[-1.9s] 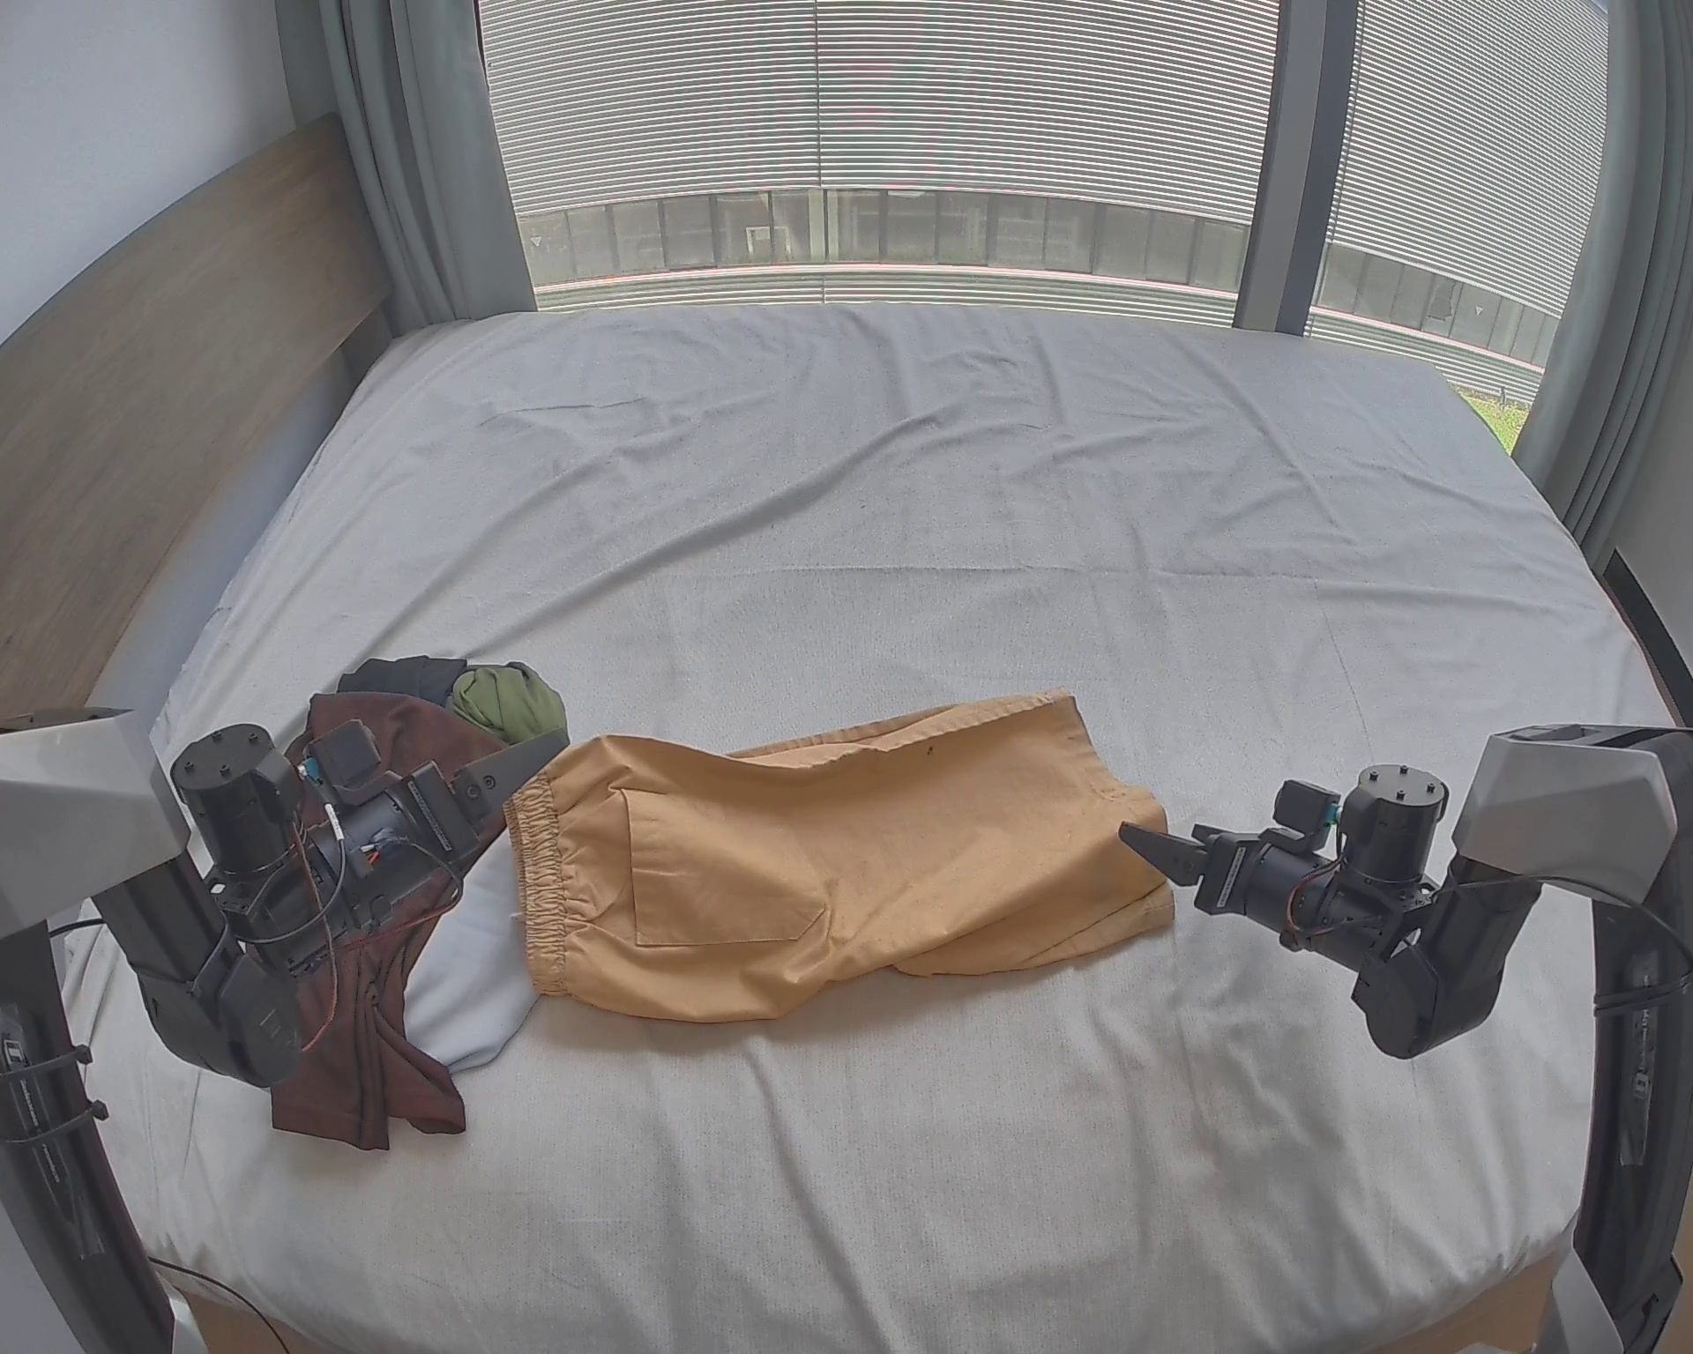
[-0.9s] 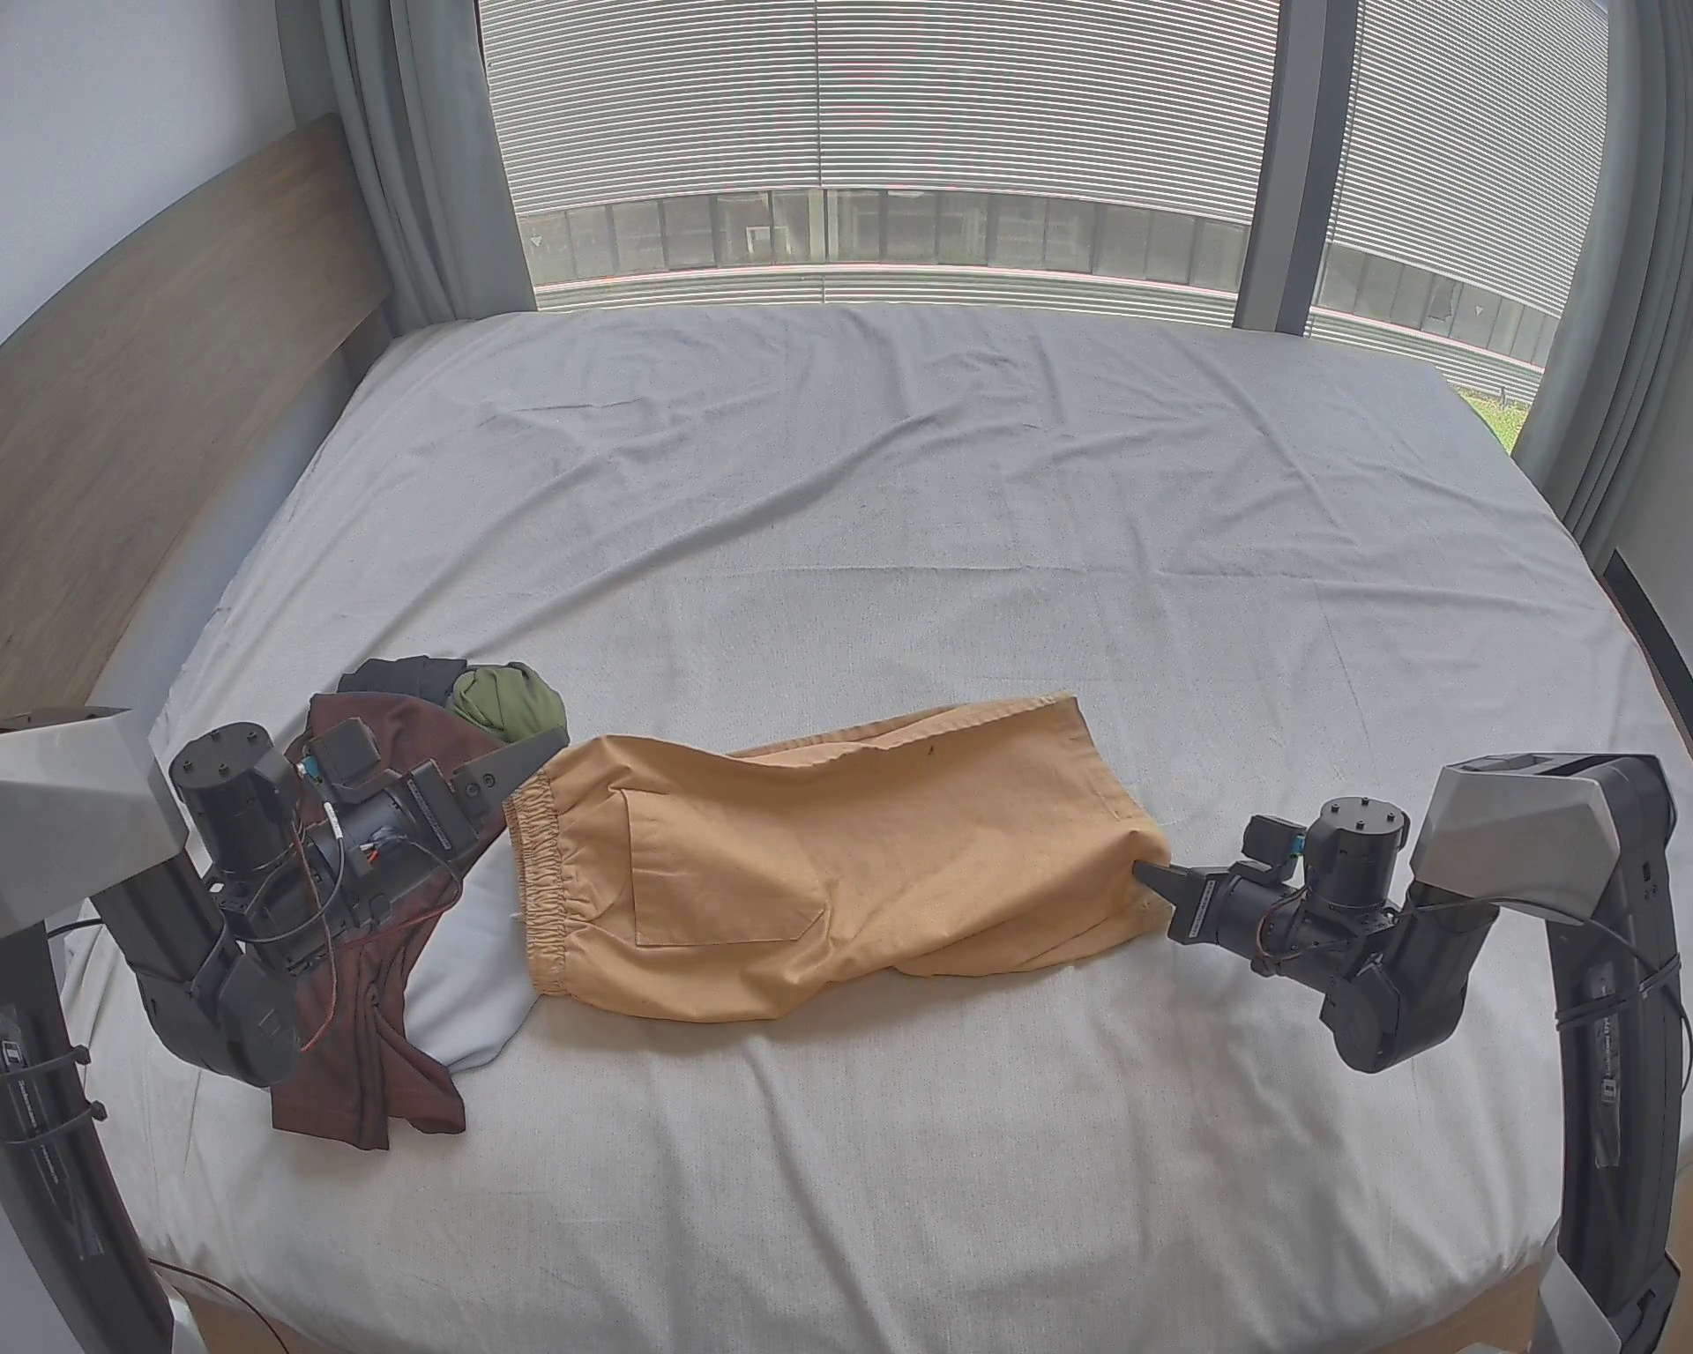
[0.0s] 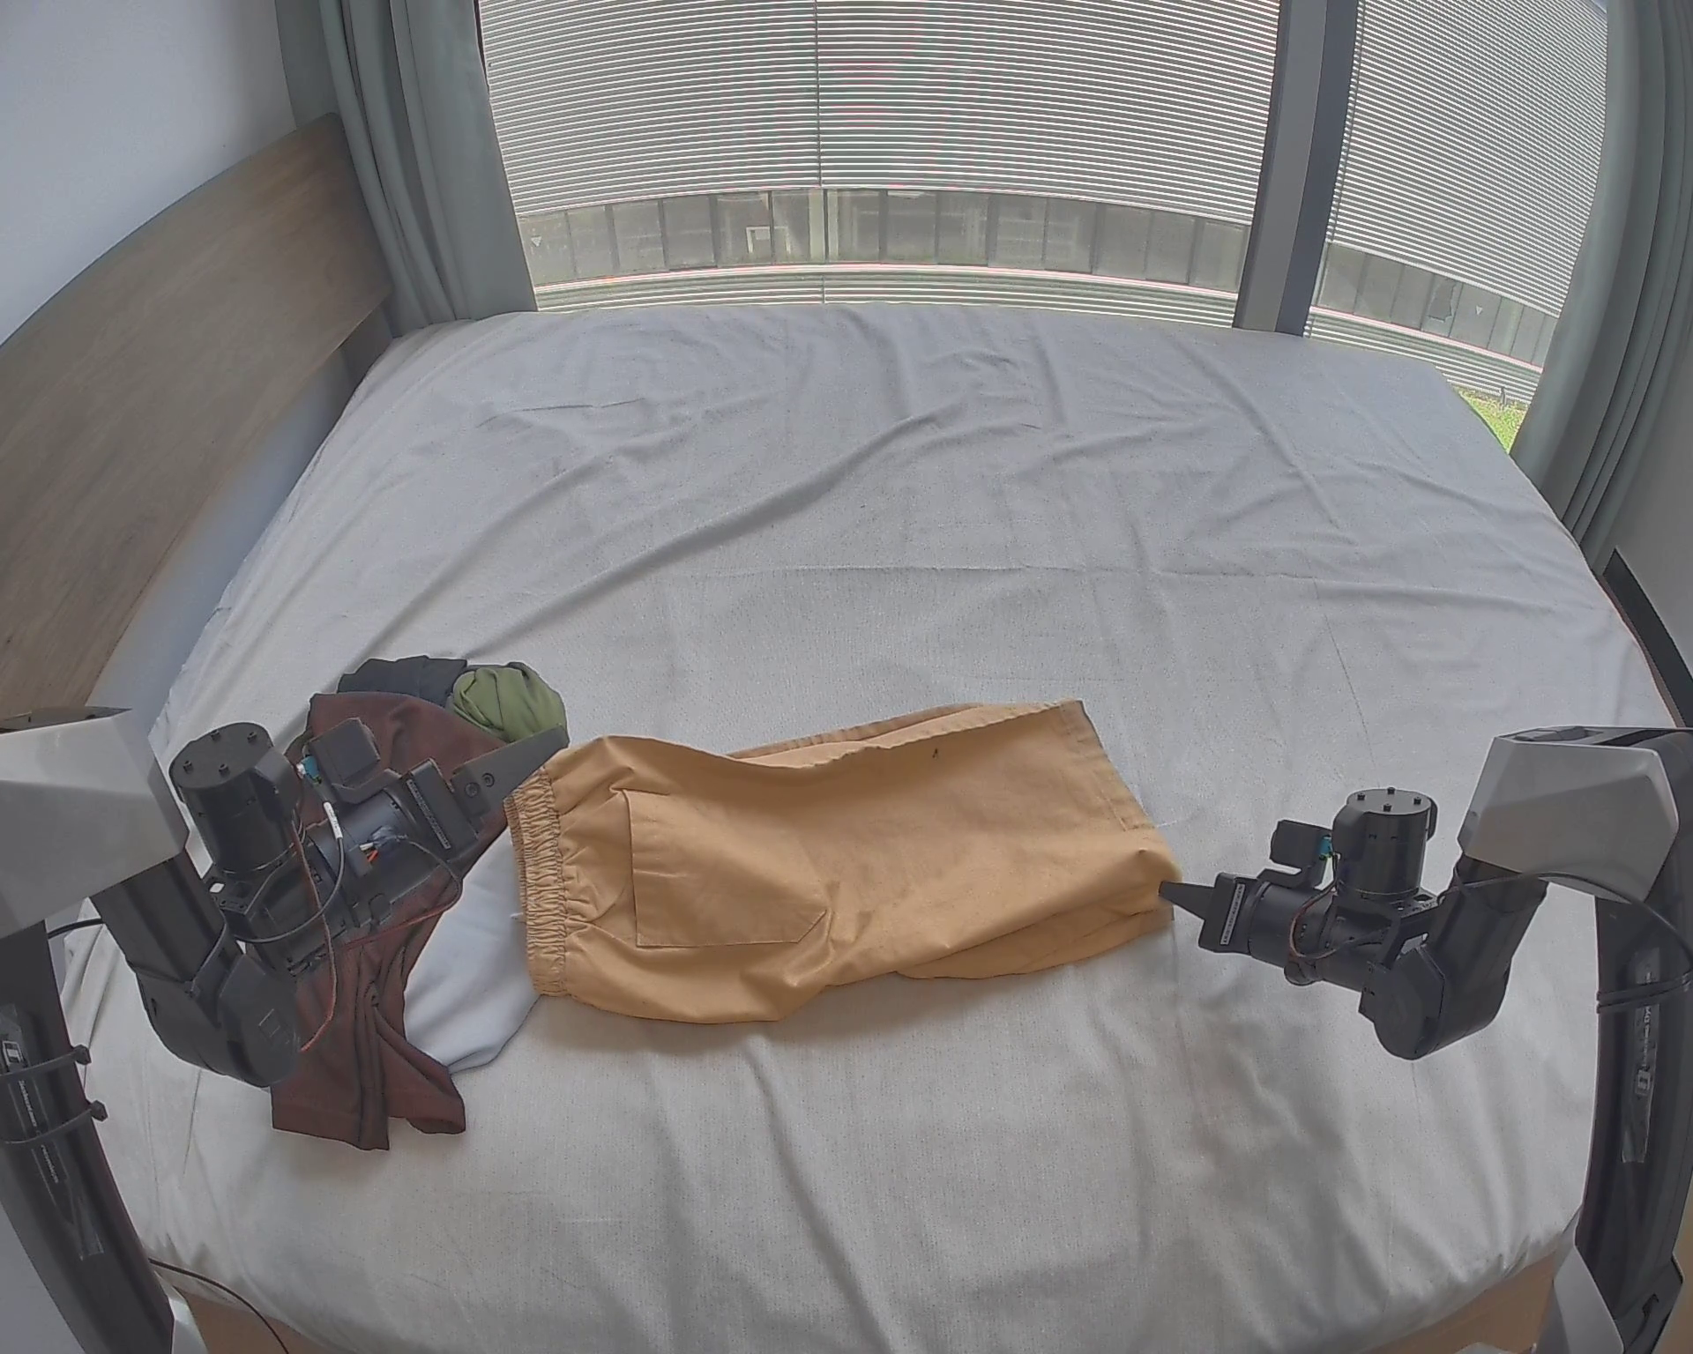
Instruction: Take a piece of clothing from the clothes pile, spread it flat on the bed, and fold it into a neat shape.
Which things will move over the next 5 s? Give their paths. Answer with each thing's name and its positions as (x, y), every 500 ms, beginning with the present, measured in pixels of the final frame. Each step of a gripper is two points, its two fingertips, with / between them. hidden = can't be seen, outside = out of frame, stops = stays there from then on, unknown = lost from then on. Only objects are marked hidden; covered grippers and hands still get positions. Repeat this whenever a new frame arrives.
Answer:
tan shorts: (839, 862) (839, 862) (839, 862) (839, 862) (839, 862) (839, 862) (839, 863) (840, 865) (852, 875) (933, 901) (971, 921)
robot's right gripper: (1165, 880)/(1168, 881) (1163, 892)/(1167, 892) (1146, 888)/(1150, 888) (1154, 887)/(1162, 887) (1131, 935)/(1204, 938) (1056, 924)/(1129, 939) (1003, 883)/(1079, 902) (991, 880)/(1050, 894) (1054, 899)/(1058, 900) (1155, 907)/(1159, 909) (1192, 941)/(1196, 942)

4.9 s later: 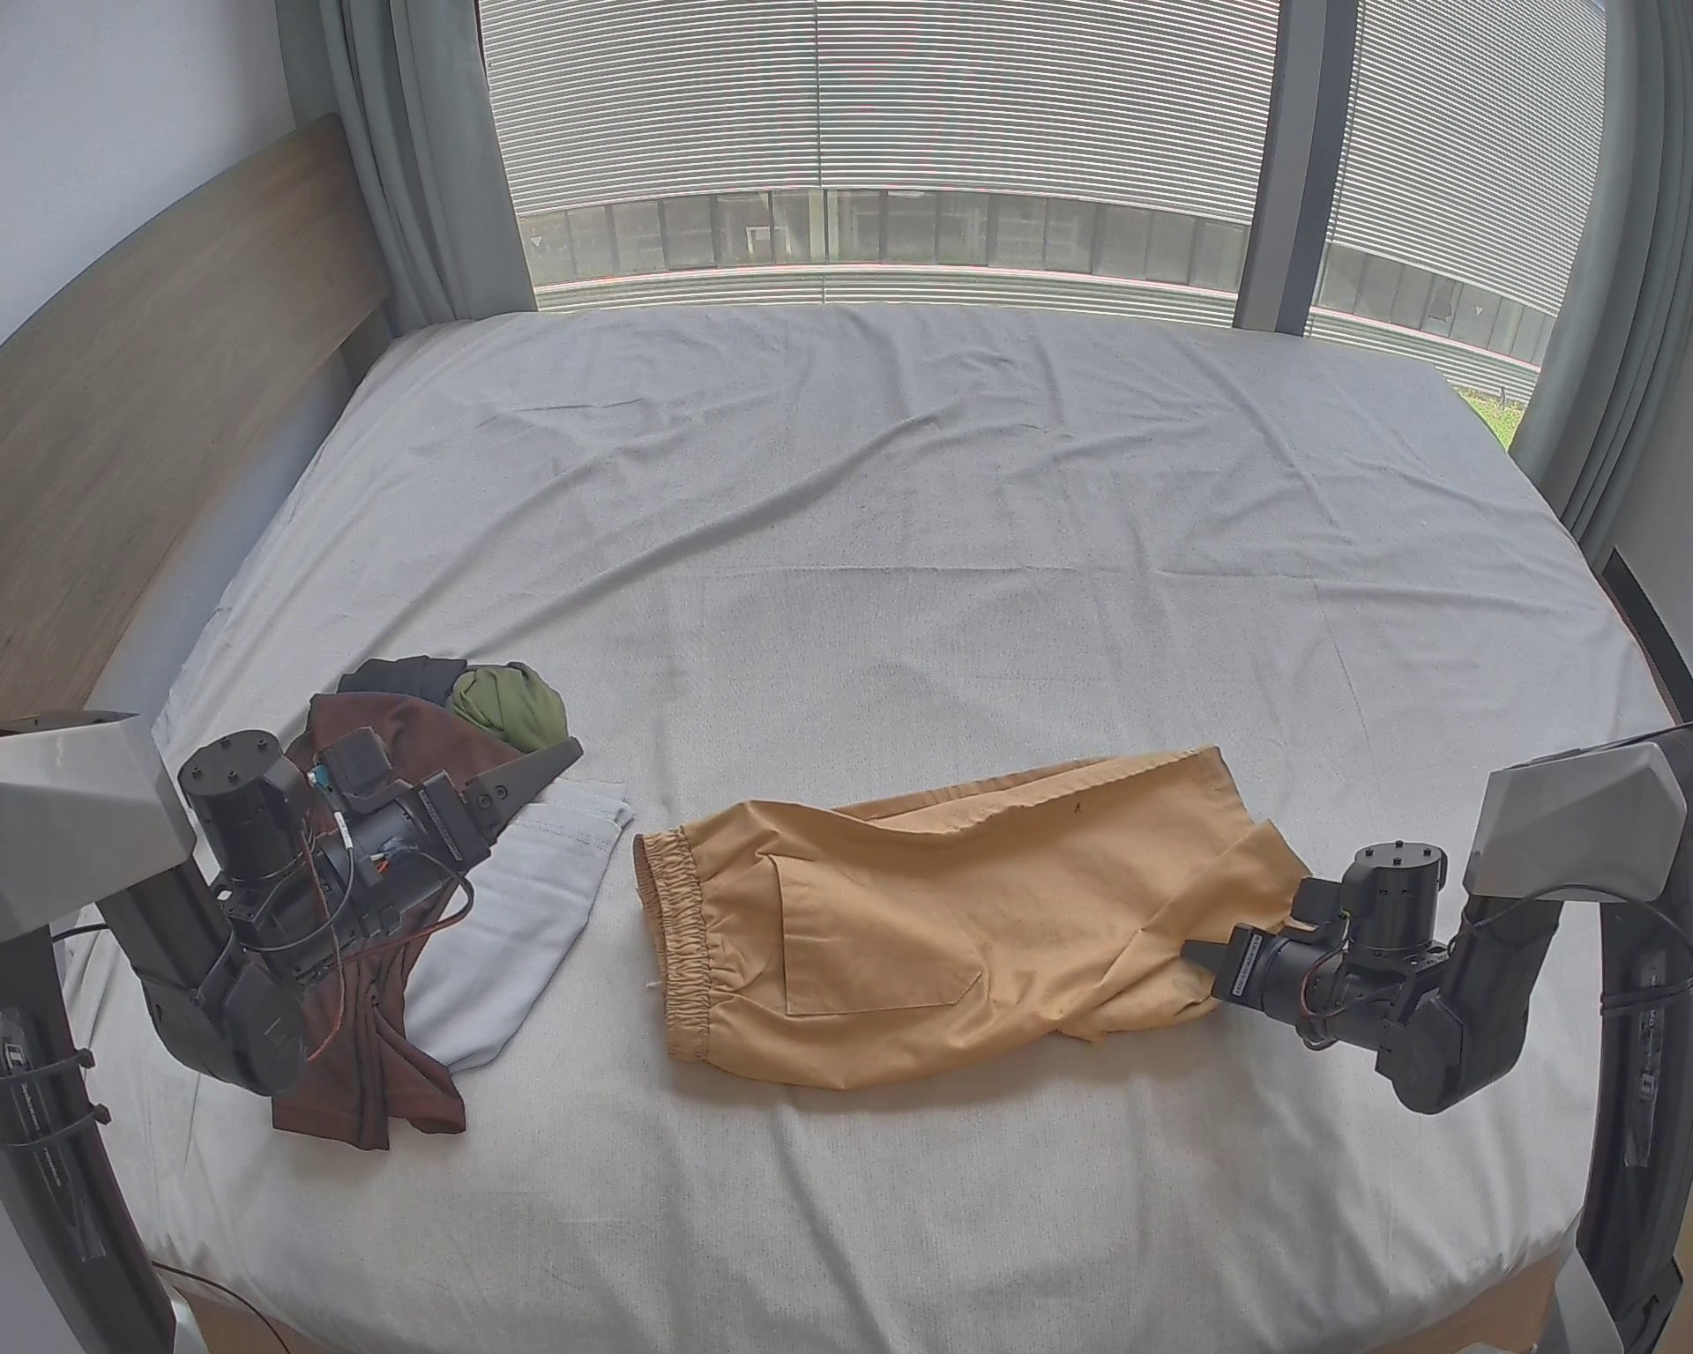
robot's left gripper: (516, 778)/(573, 748) (516, 778)/(573, 748) (519, 778)/(576, 749) (519, 777)/(576, 747) (518, 778)/(575, 748) (517, 777)/(574, 747) (516, 777)/(573, 747) (516, 775)/(573, 745) (529, 790)/(587, 762) (574, 885)/(645, 879) (615, 980)/(695, 976)
robot's right gripper: (1190, 939)/(1194, 941) (1173, 1005)/(1250, 1021) (1195, 988)/(1269, 1002) (1212, 932)/(1282, 957) (1205, 945)/(1275, 972) (1191, 942)/(1263, 968) (1235, 952)/(1240, 954) (1257, 970)/(1262, 971) (1246, 986)/(1279, 992) (1244, 971)/(1321, 976) (1205, 901)/(1281, 904)

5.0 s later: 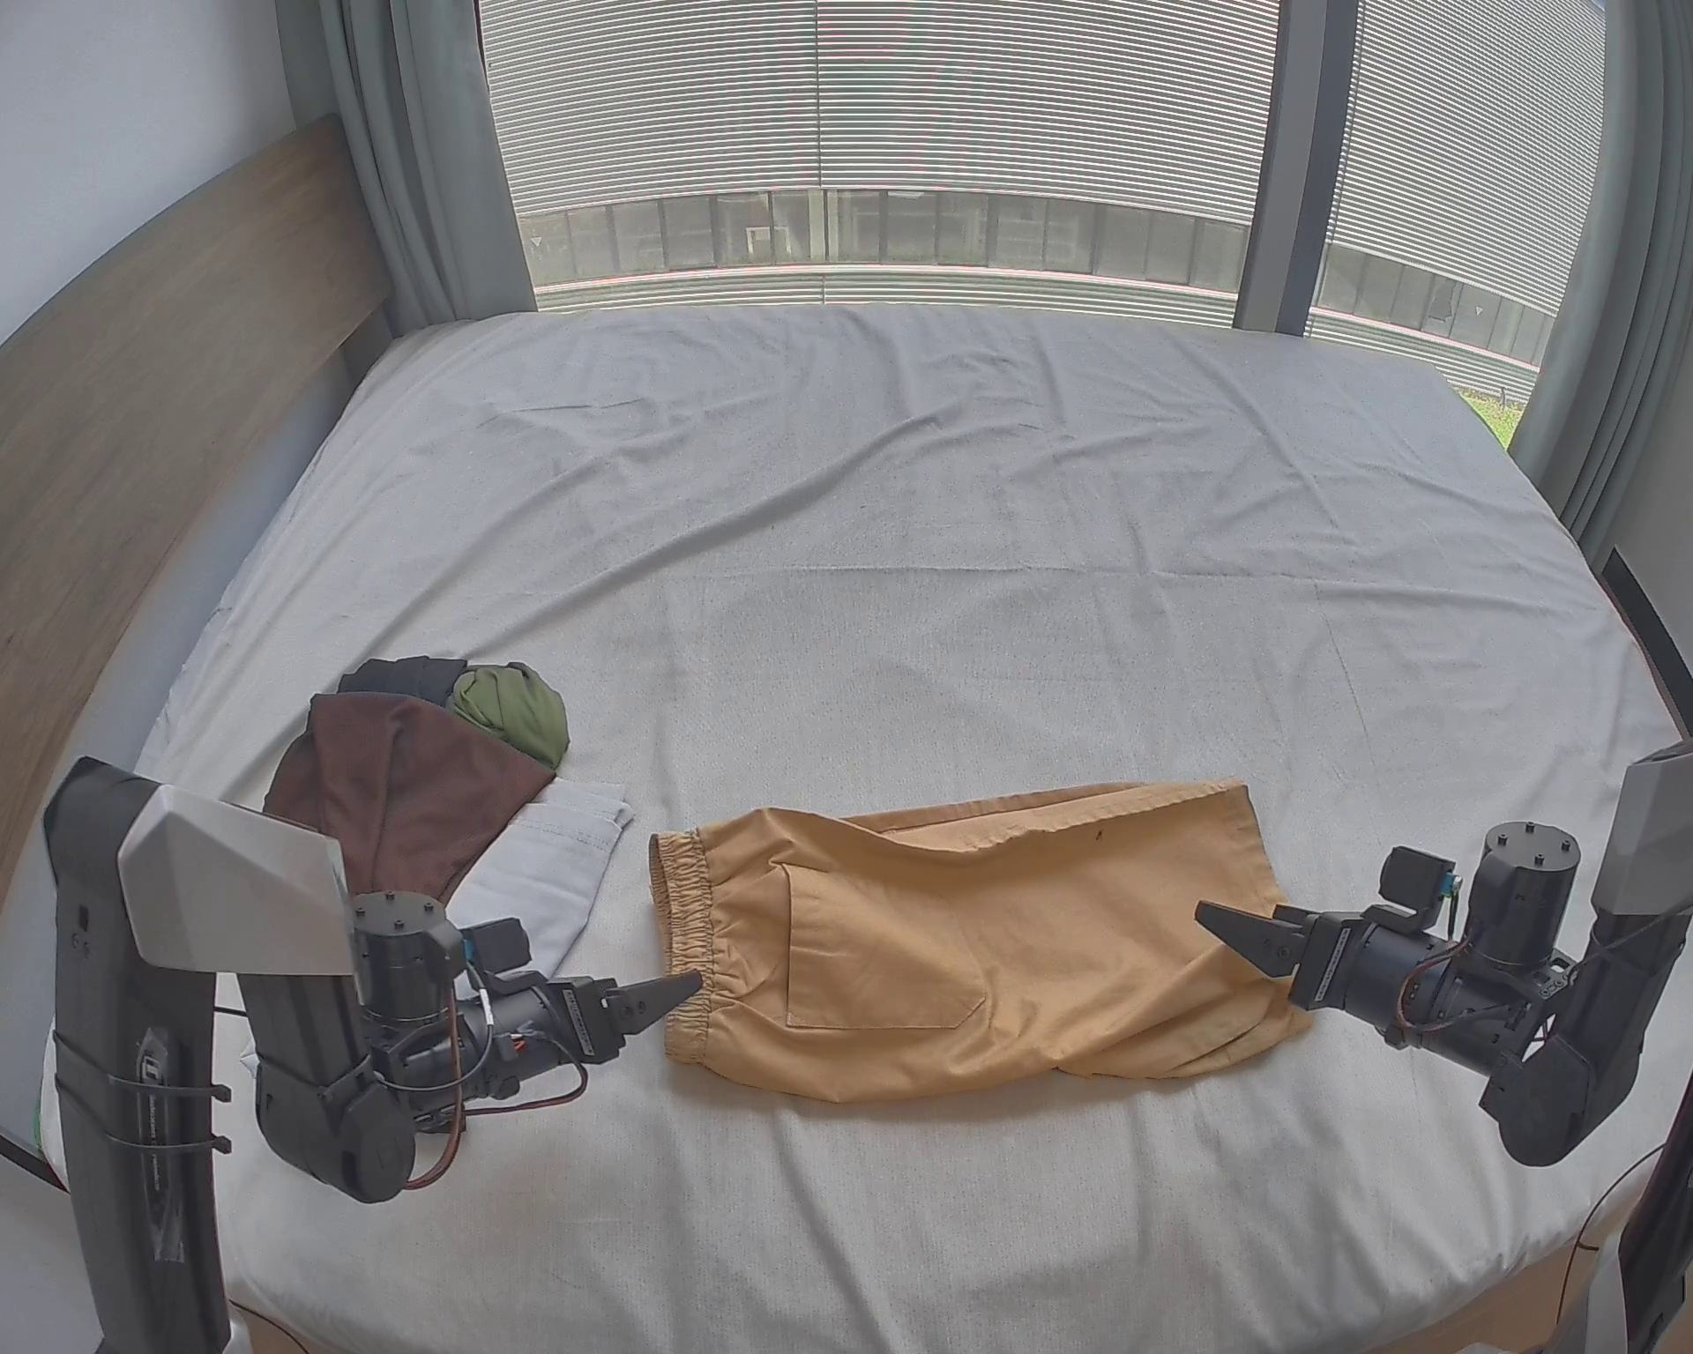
tan shorts: (984, 941) (984, 941) (984, 941) (981, 941) (979, 939) (918, 939) (858, 939) (813, 939) (826, 939) (876, 929) (920, 928)
robot's left gripper: (615, 980)/(695, 976) (676, 997)/(757, 980) (679, 979)/(759, 956) (689, 966)/(771, 942) (725, 929)/(736, 925) (664, 923)/(673, 917) (585, 881)/(593, 875) (518, 877)/(526, 871) (585, 878)/(594, 873) (715, 848)/(726, 844) (848, 838)/(860, 835)
robot's right gripper: (1205, 901)/(1281, 904) (1204, 900)/(1279, 903) (1202, 904)/(1278, 908) (1198, 909)/(1274, 911) (1194, 926)/(1270, 928) (1162, 937)/(1240, 935) (1159, 945)/(1238, 943) (1161, 946)/(1239, 943) (1162, 946)/(1240, 943) (1168, 936)/(1246, 935) (1182, 915)/(1259, 916)

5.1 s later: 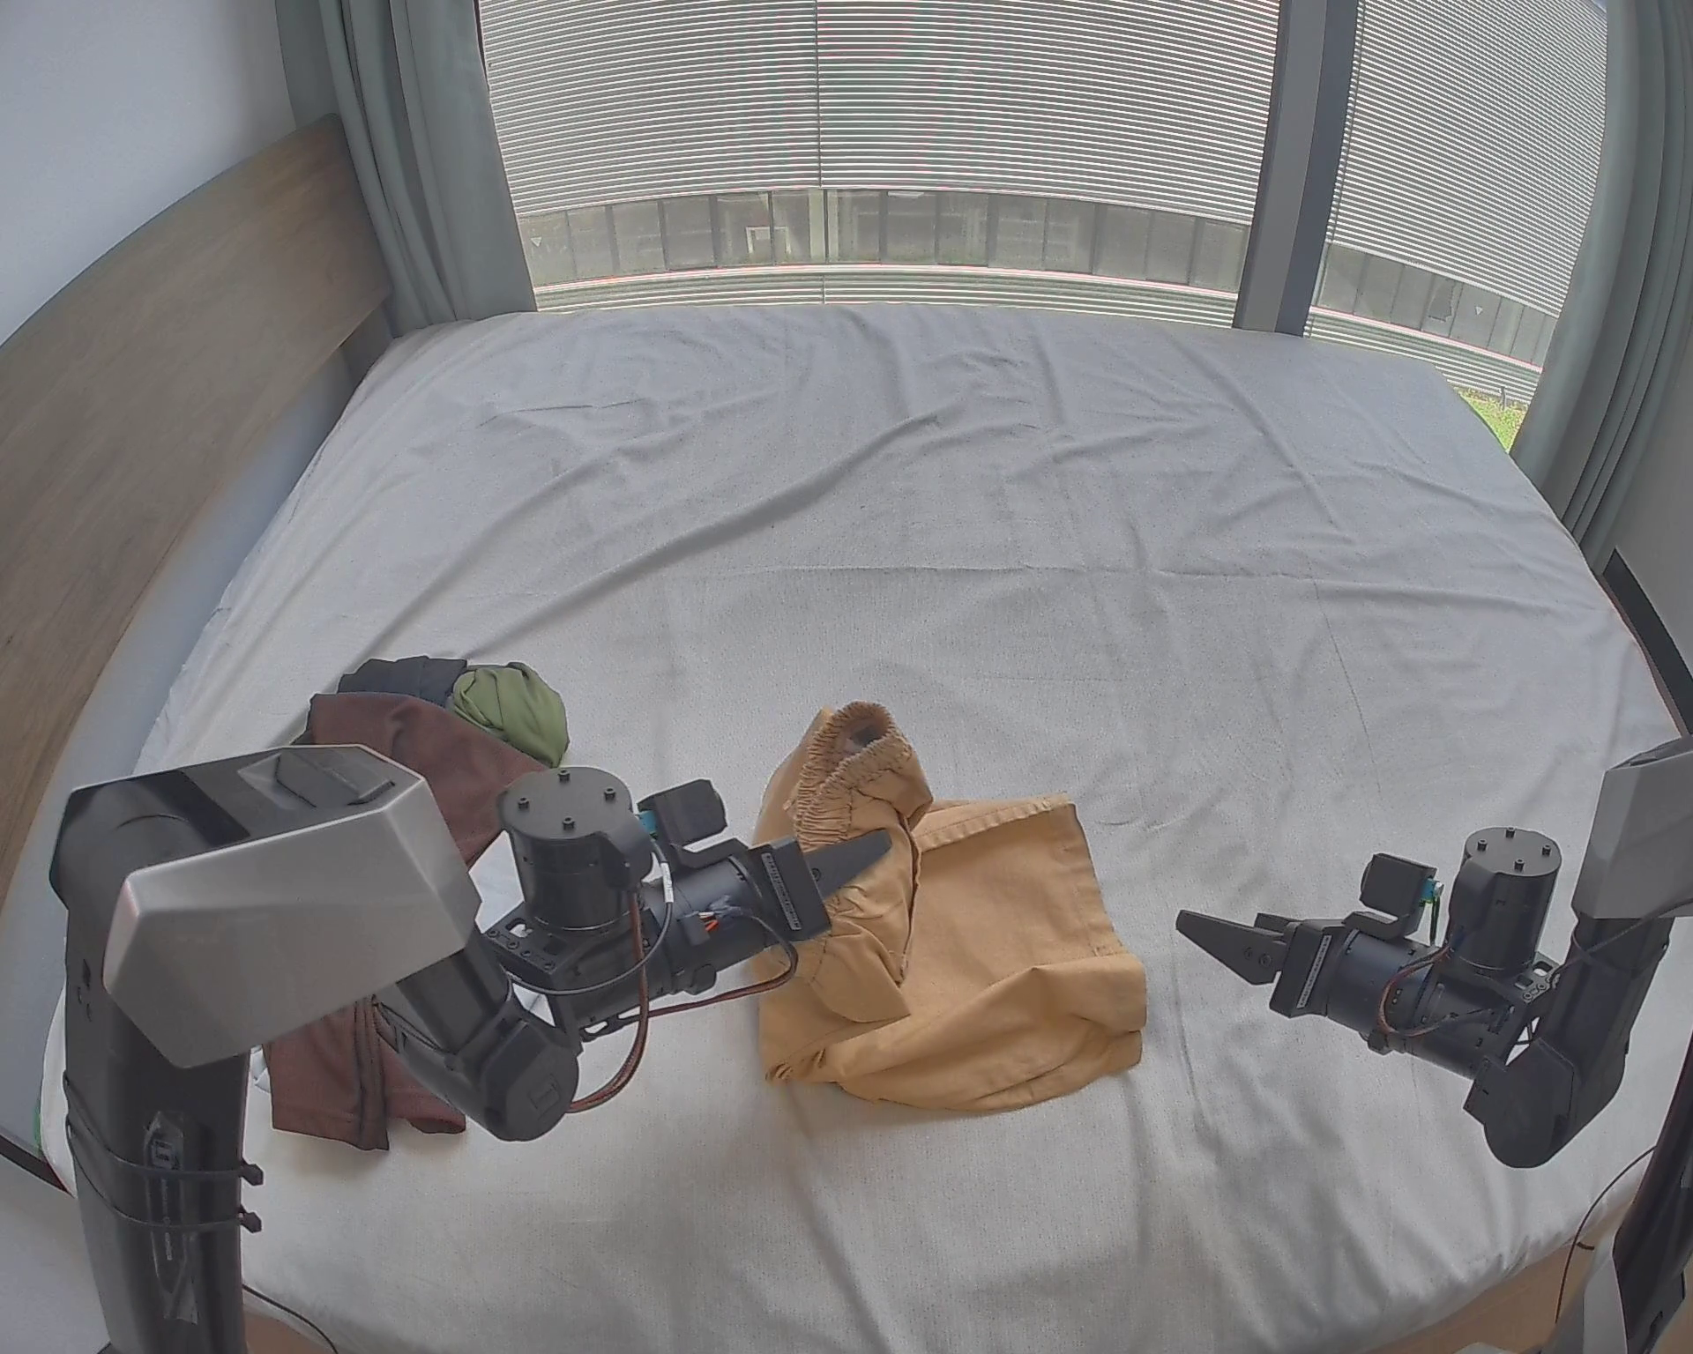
tan shorts: (928, 928) (950, 934) (954, 939) (958, 945) stops
robot's left gripper: (869, 839)/(880, 836) (936, 852)/(948, 849) (984, 859)/(996, 857) (955, 852)/(1046, 836) (880, 854)/(973, 833) (689, 837)/(763, 809) (655, 858)/(739, 852) (659, 875)/(742, 868) stops
robot's right gripper: (1185, 912)/(1261, 913) (1188, 905)/(1264, 907) (1198, 894)/(1273, 898) (1199, 893)/(1274, 897) (1184, 910)/(1259, 910) (1042, 908)/(1111, 895) (985, 913)/(1064, 907) (1005, 1019)/(1088, 1015) (1017, 1031)/(1100, 1027) (1110, 959)/(1191, 968) (1075, 973)/(1152, 994)

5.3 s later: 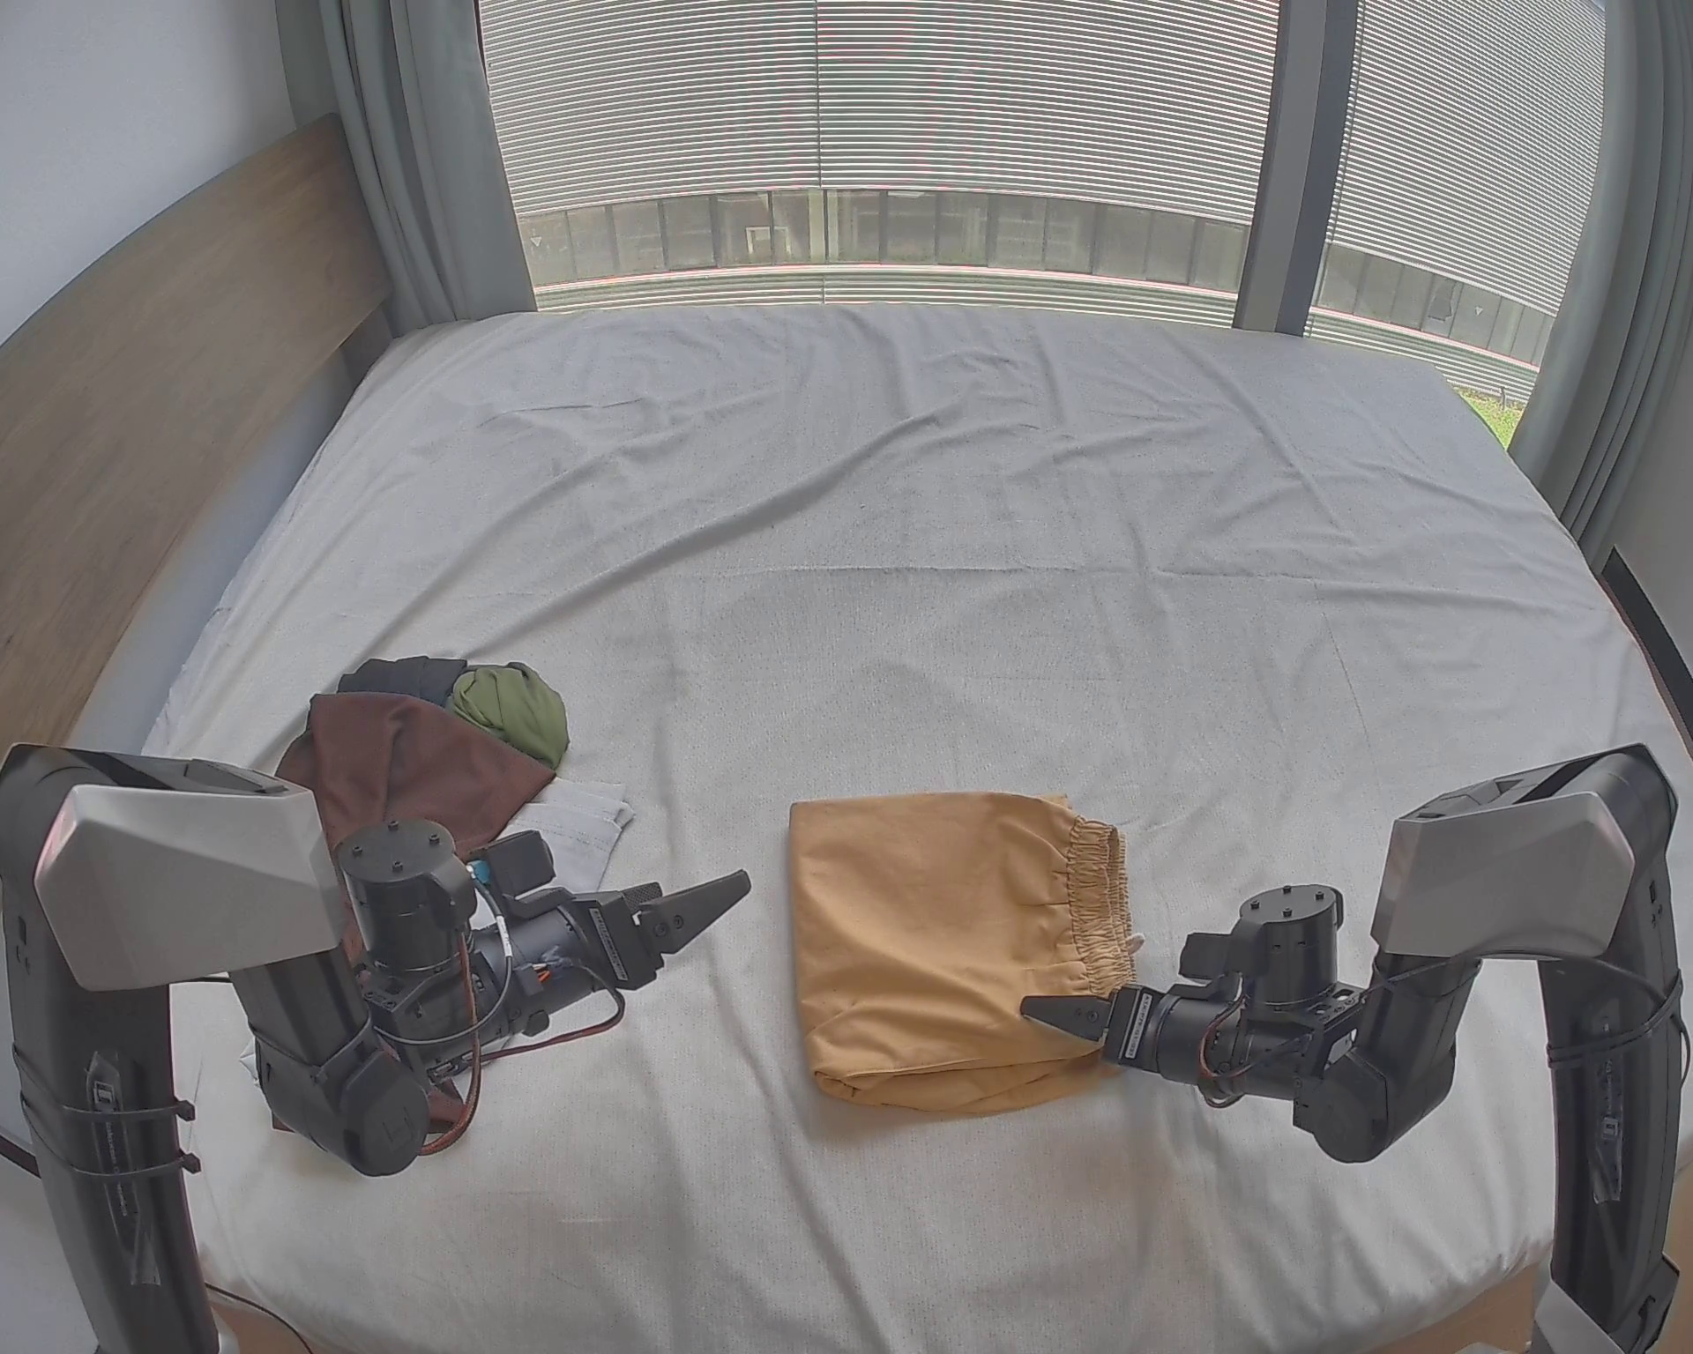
tan shorts: (960, 952) (958, 950) (951, 930) (954, 890) (963, 860) (958, 799) (936, 682) (929, 666) (927, 671) (943, 743) (949, 752)
robot's right gripper: (1028, 996)/(1106, 1019) (1017, 1006)/(1089, 1025) (1035, 970)/(1042, 971) (1033, 871)/(1038, 872) (1035, 813)/(1040, 813) (1021, 743)/(1026, 744) (1005, 621)/(1010, 623) (982, 555)/(987, 558) (979, 632)/(984, 634) (1023, 761)/(1028, 762) (1021, 804)/(1043, 809)

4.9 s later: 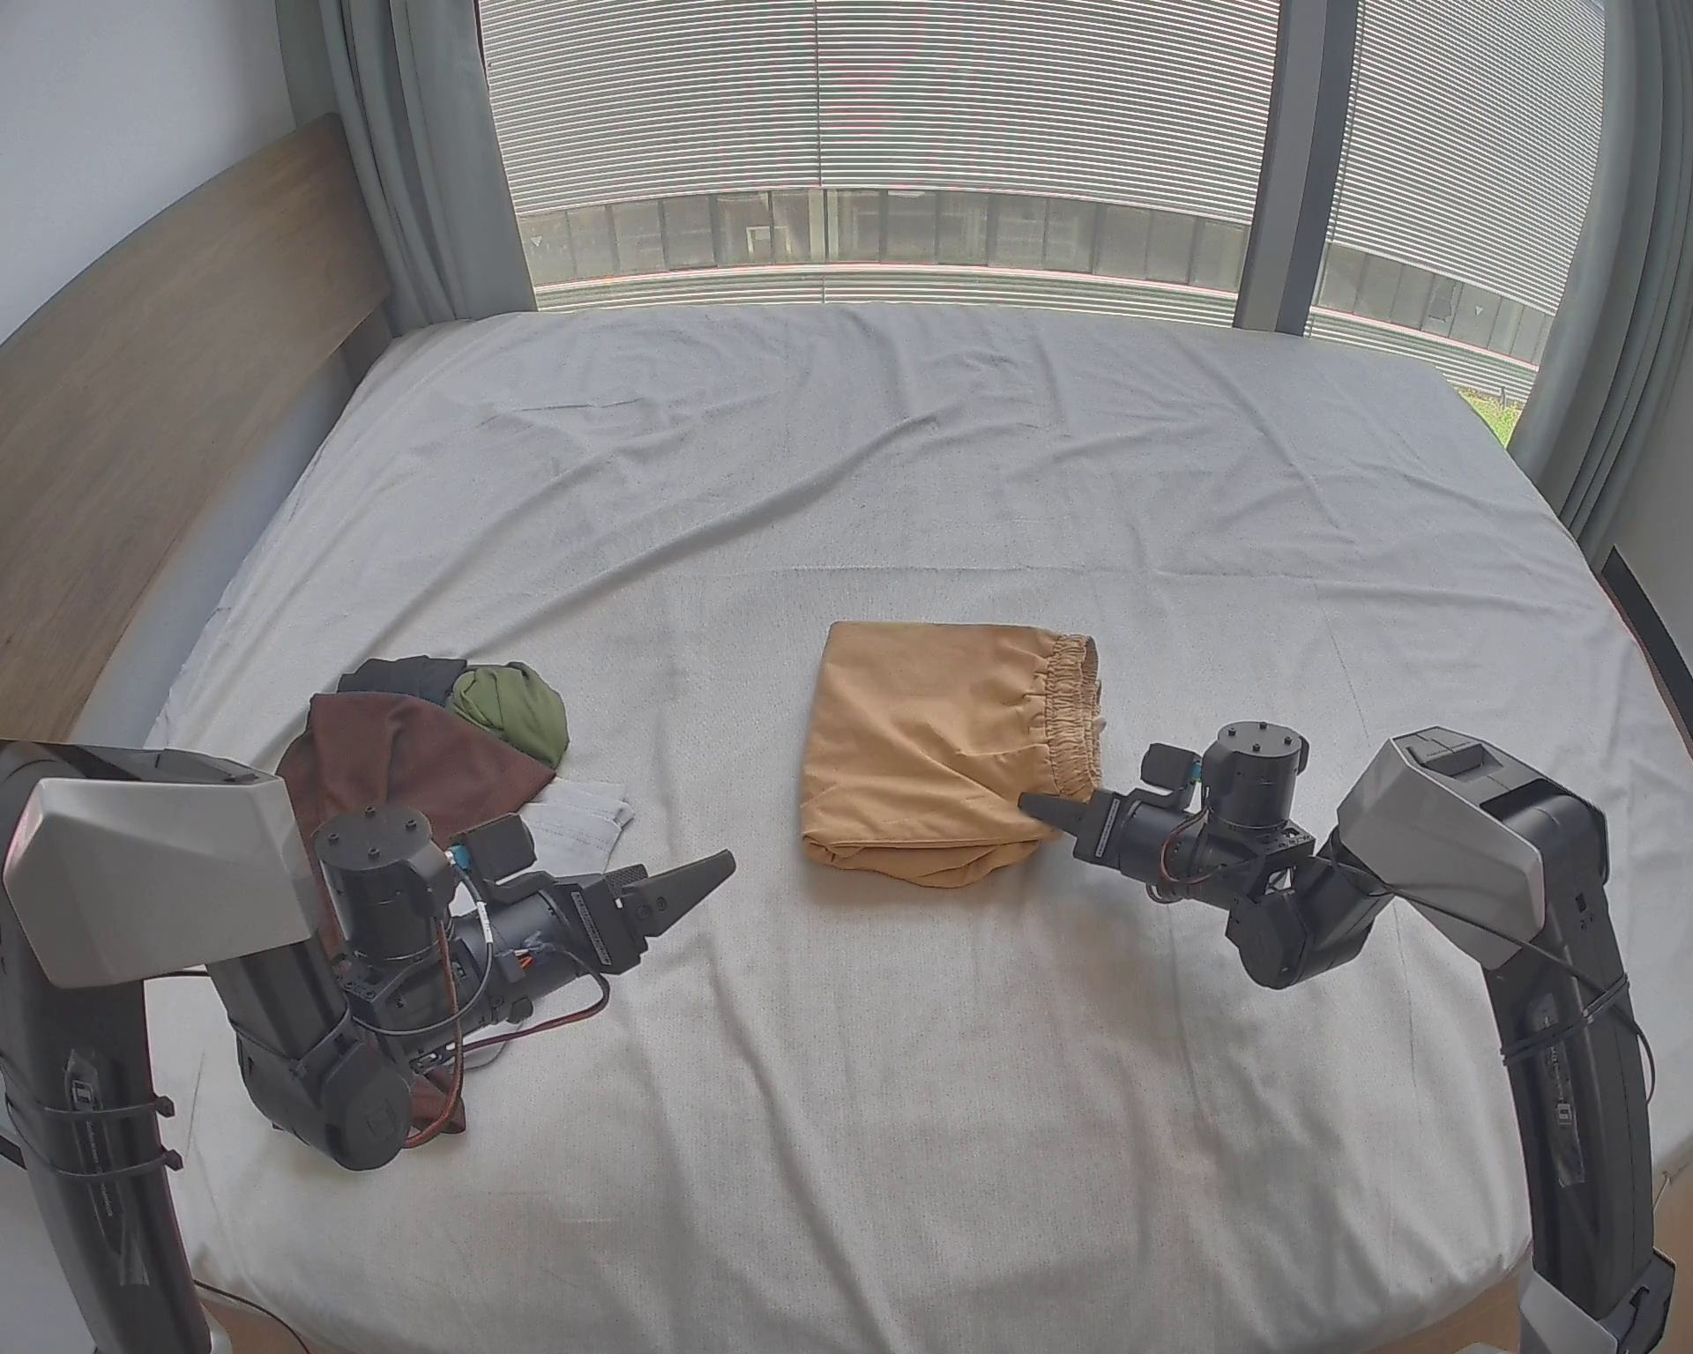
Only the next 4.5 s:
robot's left gripper: (642, 868)/(725, 859) (641, 866)/(725, 858) (637, 861)/(721, 852) (619, 860)/(700, 849) (615, 849)/(697, 837) (575, 772)/(655, 760) (413, 765)/(491, 790) (230, 924)/(297, 1009) (122, 1123)/(242, 1217) (78, 1133)/(201, 1206)
robot's right gripper: (1026, 793)/(1033, 795) (1058, 693)/(1119, 711) (1015, 595)/(1079, 618) (970, 733)/(1040, 749) (986, 720)/(1058, 740) (1103, 572)/(1182, 599) (1395, 655)/(1458, 648) (1620, 921)/(1661, 846) (1579, 1141)/(1667, 1052) (1600, 1129)/(1689, 1053)

